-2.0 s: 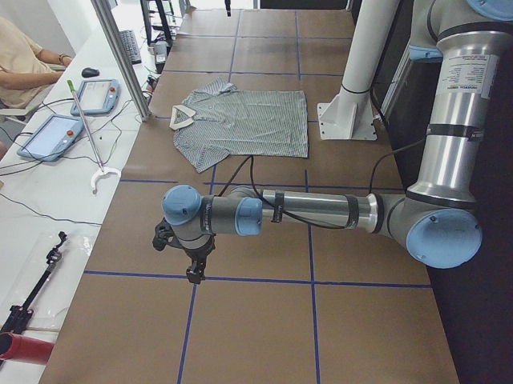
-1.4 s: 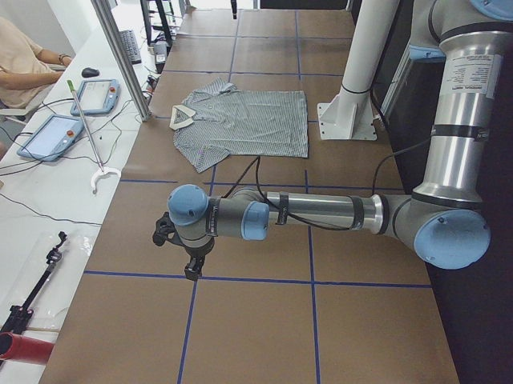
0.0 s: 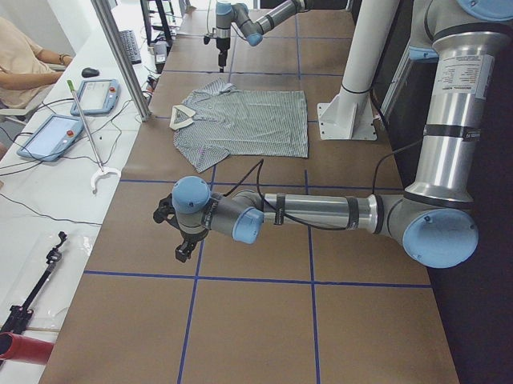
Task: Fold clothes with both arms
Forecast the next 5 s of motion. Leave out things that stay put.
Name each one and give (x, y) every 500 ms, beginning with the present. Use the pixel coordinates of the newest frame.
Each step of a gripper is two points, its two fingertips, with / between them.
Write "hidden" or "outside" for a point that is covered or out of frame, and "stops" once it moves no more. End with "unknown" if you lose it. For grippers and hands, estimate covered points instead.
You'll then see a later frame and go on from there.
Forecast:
robot's left gripper: (188, 255)/(205, 232) (190, 253)/(207, 229) (191, 253)/(207, 230) (192, 255)/(208, 231) (193, 256)/(209, 232) (192, 255)/(208, 231) (190, 248)/(206, 225) (195, 215)/(207, 193) (200, 175)/(203, 155) (197, 165)/(200, 149) (192, 173)/(195, 161)
robot's right gripper: (223, 75)/(226, 70) (219, 80)/(222, 73) (220, 83)/(222, 77) (221, 82)/(221, 82) (217, 85)/(217, 85) (211, 98)/(211, 98) (204, 101)/(206, 99) (206, 94)/(212, 88) (216, 74)/(222, 70) (213, 60)/(219, 56) (216, 58)/(222, 54)

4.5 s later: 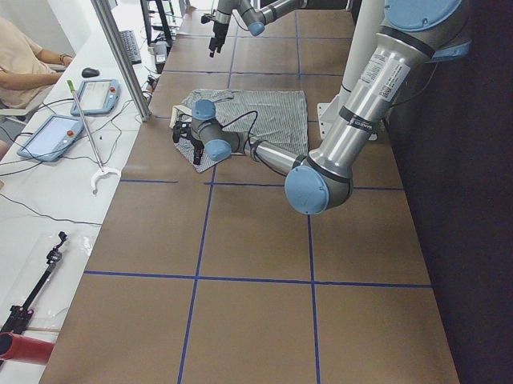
robot's left gripper: (197, 164)/(200, 148) (192, 173)/(195, 160) (195, 174)/(198, 164) (196, 172)/(198, 166) (196, 161)/(196, 161) (199, 143)/(199, 143) (203, 135)/(203, 135) (197, 136)/(197, 136) (198, 139)/(198, 134) (212, 132)/(214, 121) (220, 129)/(222, 119)
robot's right gripper: (213, 61)/(219, 57) (216, 58)/(221, 54) (217, 58)/(223, 55) (217, 58)/(223, 55) (217, 59)/(223, 55) (217, 59)/(223, 56) (217, 59)/(223, 56) (218, 60)/(223, 57) (218, 63)/(223, 59) (236, 74)/(242, 72) (269, 86)/(276, 82)

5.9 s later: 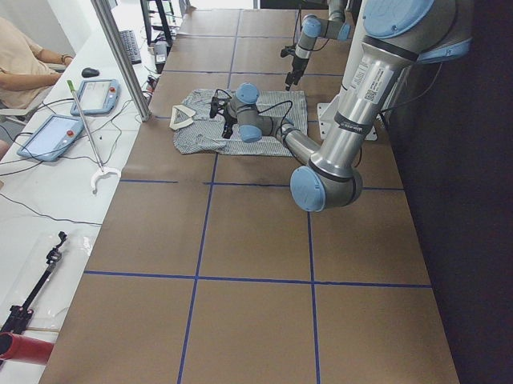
robot's left gripper: (224, 136)/(226, 118) (225, 135)/(228, 118) (226, 135)/(229, 117) (226, 134)/(230, 116) (226, 134)/(230, 116) (227, 135)/(230, 117) (246, 137)/(248, 118) (282, 144)/(280, 126) (299, 153)/(294, 139) (303, 159)/(298, 146) (304, 160)/(300, 151)
robot's right gripper: (289, 92)/(296, 87) (295, 94)/(302, 88) (301, 95)/(307, 90) (302, 96)/(307, 91) (302, 97)/(307, 93) (304, 95)/(304, 95) stops

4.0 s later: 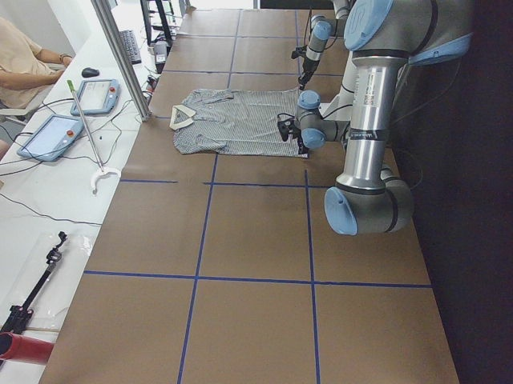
striped polo shirt: (241, 123) (241, 123) (241, 123) (243, 123) (246, 121) (248, 120) (241, 121) (234, 122) (229, 122) (224, 122) (220, 122)
robot's left gripper: (300, 154)/(294, 139) (303, 159)/(298, 146) (304, 160)/(300, 151) (307, 161)/(303, 153) (308, 154)/(308, 154) (319, 138)/(318, 138) (311, 131)/(310, 131) (271, 126)/(271, 125) (225, 135)/(225, 135) (203, 143)/(203, 143) (200, 148)/(200, 148)
robot's right gripper: (302, 91)/(302, 91) (302, 91)/(303, 91) (302, 91)/(302, 91) (302, 91)/(302, 91) (302, 91)/(302, 91) (306, 82)/(306, 82) (301, 72)/(301, 72) (266, 71)/(267, 71) (227, 75)/(227, 75) (210, 80)/(210, 80) (208, 85)/(209, 85)

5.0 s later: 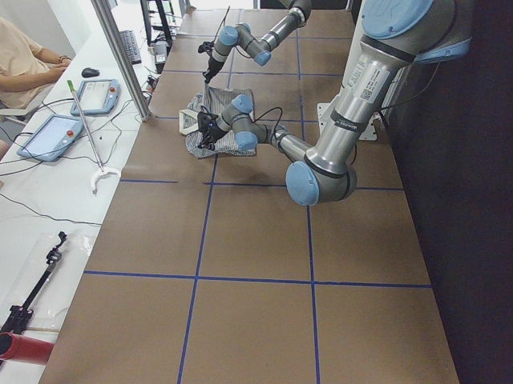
striped polo shirt: (220, 122) (220, 122) (220, 122) (220, 122) (220, 122) (220, 122) (220, 122) (220, 122) (220, 122) (236, 116) (260, 108)
robot's right gripper: (209, 85)/(209, 85) (206, 87)/(210, 85) (205, 87)/(209, 84) (205, 86)/(210, 84) (221, 85)/(226, 82) (241, 88)/(248, 85) (245, 92)/(252, 89) (246, 94)/(251, 91) (249, 92)/(249, 92) (269, 88)/(269, 88) (304, 86)/(304, 86)

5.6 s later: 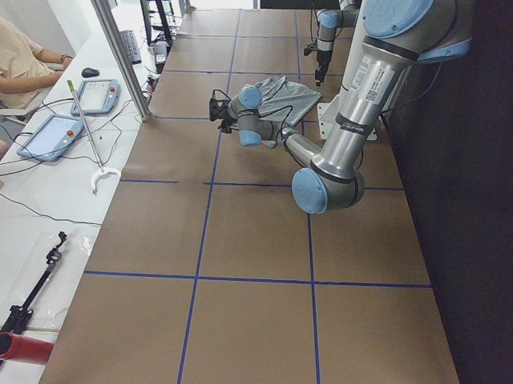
striped polo shirt: (273, 108) (272, 108) (271, 108) (271, 108) (271, 108) (271, 108) (271, 108) (263, 115) (256, 122) (248, 128) (241, 130)
robot's left gripper: (219, 130)/(219, 121) (252, 131)/(250, 120) (269, 142)/(266, 130) (273, 145)/(270, 134) (273, 148)/(270, 137) (272, 150)/(270, 140) (271, 147)/(269, 141) (268, 144)/(267, 143) (240, 147)/(240, 146) (194, 147)/(194, 146) (178, 150)/(179, 141)
robot's right gripper: (319, 87)/(322, 84) (285, 74)/(293, 71) (264, 71)/(273, 69) (261, 73)/(269, 70) (260, 73)/(269, 71) (260, 74)/(269, 71) (260, 74)/(269, 71) (260, 75)/(269, 72) (260, 74)/(269, 72) (260, 74)/(268, 72) (257, 77)/(266, 75)

